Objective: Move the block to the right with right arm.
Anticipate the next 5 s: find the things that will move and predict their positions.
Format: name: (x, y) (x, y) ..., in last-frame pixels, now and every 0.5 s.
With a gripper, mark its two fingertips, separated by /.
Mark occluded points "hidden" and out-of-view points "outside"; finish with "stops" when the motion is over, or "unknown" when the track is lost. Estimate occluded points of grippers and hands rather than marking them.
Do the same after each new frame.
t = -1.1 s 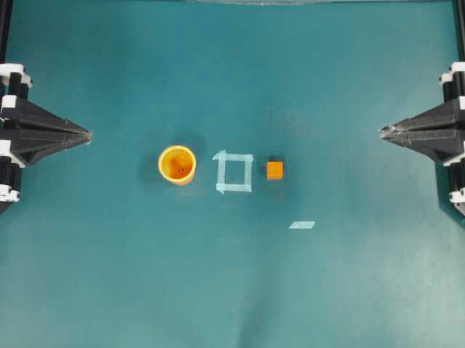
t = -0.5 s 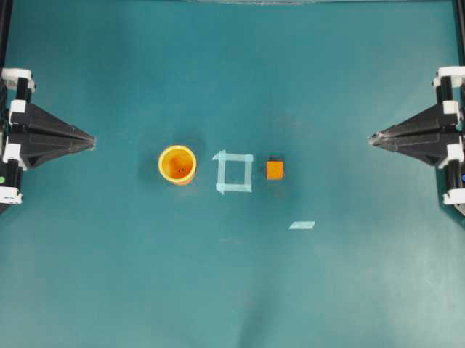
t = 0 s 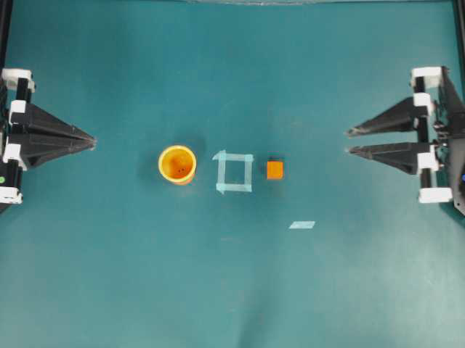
orange block: (275, 170) (275, 170) (275, 170) (275, 170) (275, 170) (275, 170) (279, 166) (286, 160) (307, 154) (343, 152) (392, 151)
robot's right gripper: (354, 164)/(351, 121) (320, 162)/(320, 111) (283, 166)/(284, 120) (276, 178)/(277, 136) (273, 186)/(274, 146) (268, 192)/(269, 153) (268, 187)/(269, 156) (274, 179)/(275, 146) (296, 173)/(297, 137) (334, 171)/(335, 135) (386, 170)/(387, 132)

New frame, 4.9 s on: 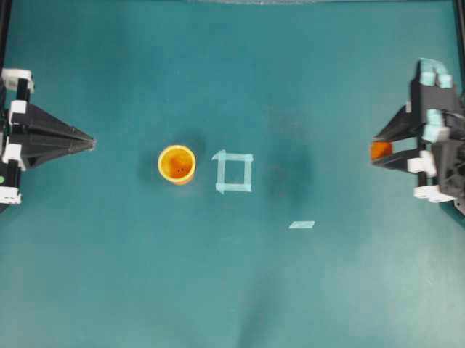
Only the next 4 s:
orange block: (381, 151) (424, 152) (452, 154) (464, 155) stops
robot's right gripper: (373, 170)/(373, 132) (417, 171)/(417, 133) (455, 171)/(454, 133) outside stops

